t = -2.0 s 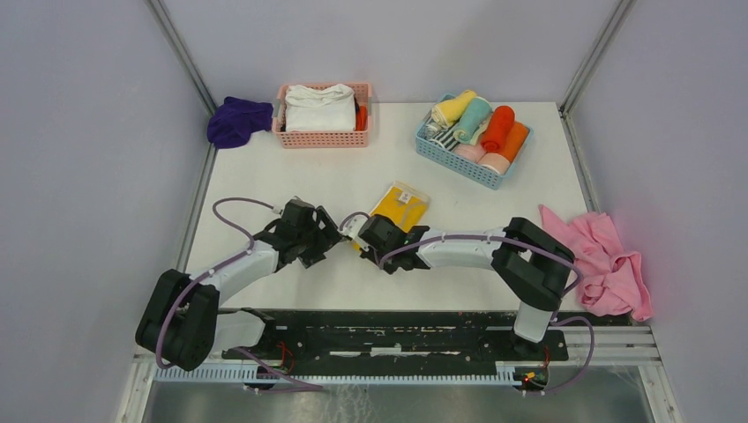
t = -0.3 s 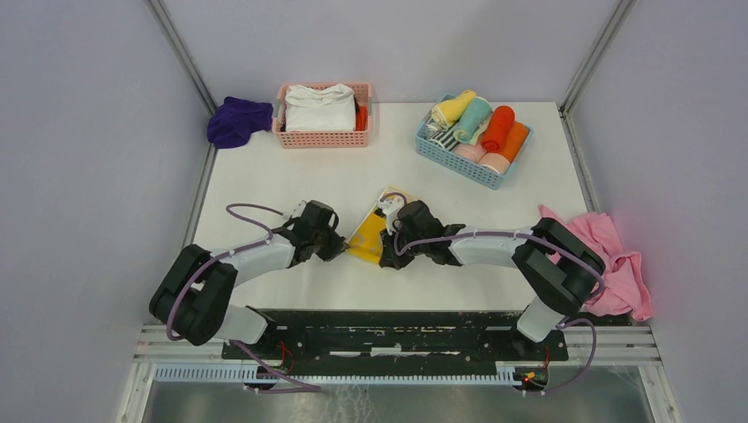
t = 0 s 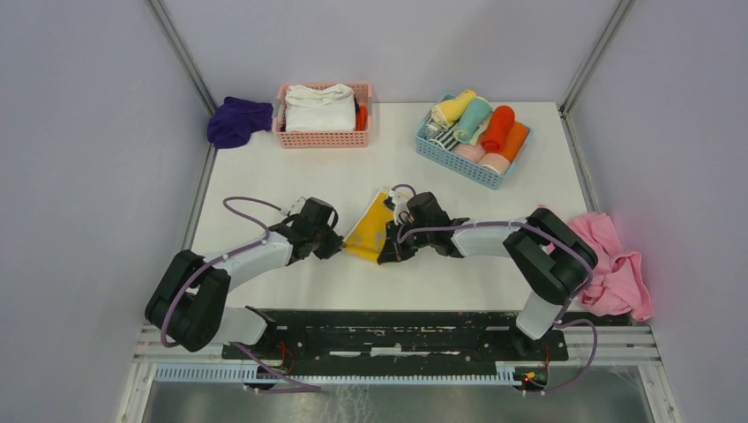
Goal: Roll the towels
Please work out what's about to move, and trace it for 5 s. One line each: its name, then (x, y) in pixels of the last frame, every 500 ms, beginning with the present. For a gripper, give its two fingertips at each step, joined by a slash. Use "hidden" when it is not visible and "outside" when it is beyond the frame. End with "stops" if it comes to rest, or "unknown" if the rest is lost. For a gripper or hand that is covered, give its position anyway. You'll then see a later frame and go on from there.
yellow towel with white label: (380, 228) (378, 228) (379, 227) (382, 225) (384, 223) (386, 222) (389, 221) (390, 222) (391, 234) (393, 234) (399, 230)
robot's left gripper: (340, 246)/(343, 243) (320, 241)/(332, 230) (318, 262)/(331, 250) (337, 256)/(349, 245) (341, 248)/(352, 239) (345, 242)/(355, 232) (346, 242)/(356, 231) (346, 242)/(355, 231) (344, 246)/(354, 235) (356, 239)/(366, 230) (358, 239)/(366, 232)

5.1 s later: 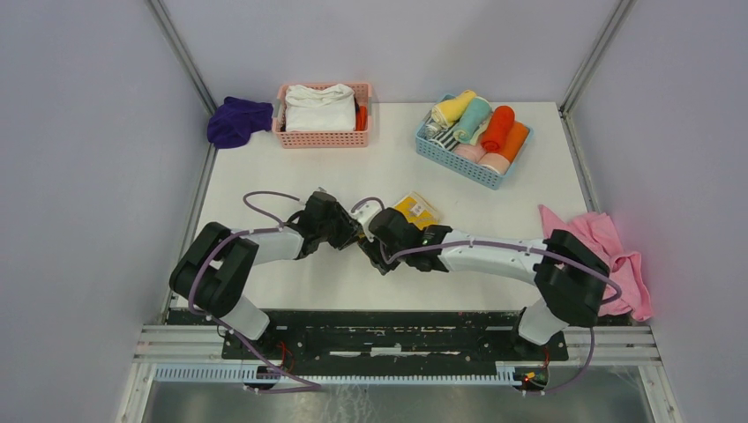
yellow towel with white label: (401, 229) (401, 229) (396, 232) (382, 242) (381, 244) (385, 241) stops
robot's left gripper: (358, 239)/(366, 232) (358, 239)/(365, 233) (355, 241)/(362, 234) (328, 259)/(339, 247) (339, 261)/(352, 247) (357, 251)/(367, 242) (363, 247)/(364, 246) (360, 249)/(361, 247) (360, 249)/(362, 247) (339, 252)/(350, 237) (328, 254)/(341, 237)
robot's right gripper: (374, 262)/(382, 253) (381, 264)/(388, 255) (383, 261)/(383, 260) (369, 274)/(369, 274) (377, 269)/(377, 269) (379, 269)/(379, 269) (382, 265)/(391, 261) (371, 273)/(382, 259) (375, 269)/(381, 259) (376, 267)/(376, 267) (377, 264)/(377, 264)

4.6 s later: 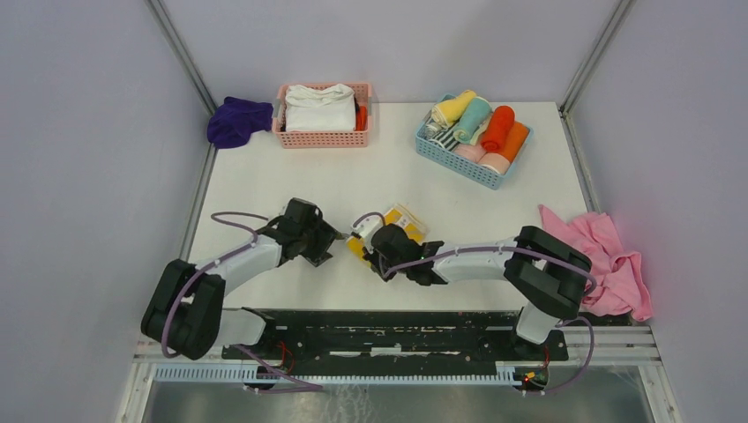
yellow towel with white label: (387, 238) (390, 238) (394, 238) (398, 236) (402, 233) (405, 231) (402, 234) (396, 240) (397, 242) (403, 239) (410, 235)
robot's left gripper: (331, 254)/(343, 237) (332, 256)/(345, 239) (353, 251)/(365, 237) (371, 242)/(378, 234) (374, 240)/(378, 236) (374, 241)/(378, 236) (373, 241)/(381, 233) (348, 250)/(361, 236) (361, 250)/(371, 238) (374, 243)/(379, 237) (378, 240)/(384, 233)
robot's right gripper: (374, 266)/(374, 266) (379, 263)/(379, 263) (386, 259)/(386, 259) (389, 257)/(390, 258) (387, 256)/(399, 248) (384, 263)/(393, 251) (388, 263)/(391, 258) (383, 266)/(383, 266) (385, 264)/(385, 264) (388, 261)/(391, 262) (395, 249)/(406, 243)

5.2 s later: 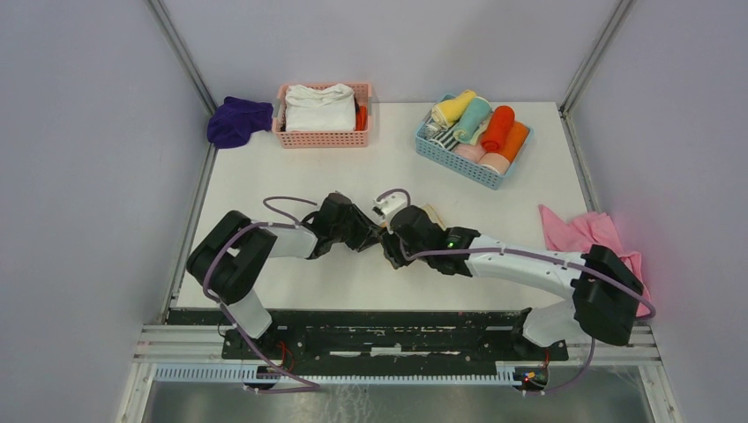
yellow towel with white label: (413, 234) (414, 234) (413, 236) (413, 238) (414, 240) (412, 240) (386, 242) (383, 240) (381, 239) (371, 243) (367, 247)
robot's left gripper: (378, 240)/(385, 232) (378, 240)/(385, 232) (376, 242)/(386, 230) (376, 244)/(386, 232) (386, 239)/(394, 230) (390, 235)/(390, 235) (359, 244)/(359, 244) (354, 246)/(354, 246) (353, 247)/(353, 247) (340, 250)/(348, 240) (324, 251)/(336, 234)
robot's right gripper: (387, 253)/(397, 245) (391, 257)/(400, 249) (391, 257)/(391, 257) (392, 262)/(392, 262) (405, 261)/(405, 261) (404, 261)/(405, 261) (387, 263)/(398, 255) (366, 275)/(374, 262) (370, 273)/(376, 261) (370, 263)/(370, 263) (365, 266)/(365, 266)

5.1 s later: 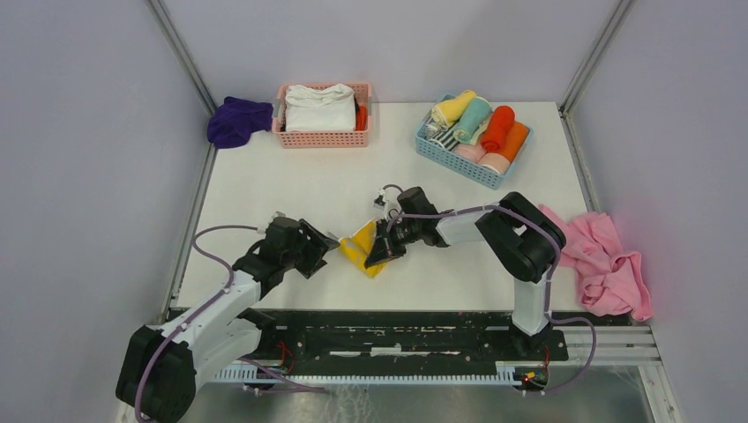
yellow towel with white label: (366, 248) (372, 246) (376, 245) hidden hidden (383, 240) (384, 240) (382, 240) (377, 241) stops
robot's left gripper: (325, 260)/(338, 243) (340, 259)/(351, 244) (352, 253)/(359, 242) (355, 250)/(362, 240) (355, 250)/(362, 240) (352, 254)/(363, 239) (367, 244)/(377, 230) (371, 239)/(374, 235) (357, 244)/(360, 240) (355, 246)/(358, 243) (352, 249)/(358, 242)
robot's right gripper: (367, 265)/(367, 265) (374, 263)/(374, 263) (379, 259)/(383, 259) (373, 261)/(386, 249) (380, 262)/(386, 254) (381, 257)/(381, 257) (383, 258)/(383, 258) (385, 257)/(386, 257) (379, 258)/(390, 248) (370, 272)/(379, 257) (373, 261)/(374, 260)

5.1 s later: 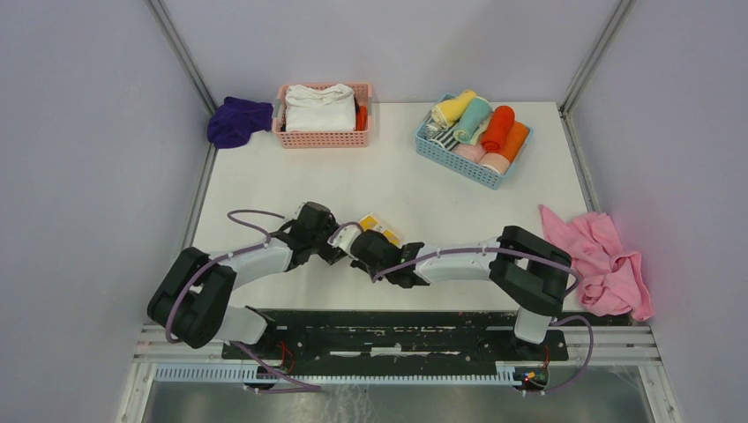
yellow towel with white label: (372, 241) (360, 248) (360, 247) (362, 246) (362, 245) hidden (359, 245) (358, 249) (360, 250) (365, 249) (369, 248)
robot's left gripper: (347, 251)/(356, 239) (329, 254)/(341, 236) (339, 256)/(351, 239) (347, 249)/(353, 240) (347, 248)/(354, 239) (348, 249)/(356, 237) (337, 250)/(351, 233) (341, 250)/(352, 233) (349, 247)/(353, 241) (354, 245)/(358, 239) (361, 242)/(365, 236)
robot's right gripper: (372, 260)/(372, 260) (365, 266)/(365, 266) (369, 259)/(369, 259) (372, 256)/(376, 257) (370, 261)/(382, 247) (362, 266)/(370, 249) (366, 251)/(367, 249) (366, 260)/(367, 259) (370, 258)/(373, 257) (363, 259)/(375, 244) (367, 262)/(379, 247)

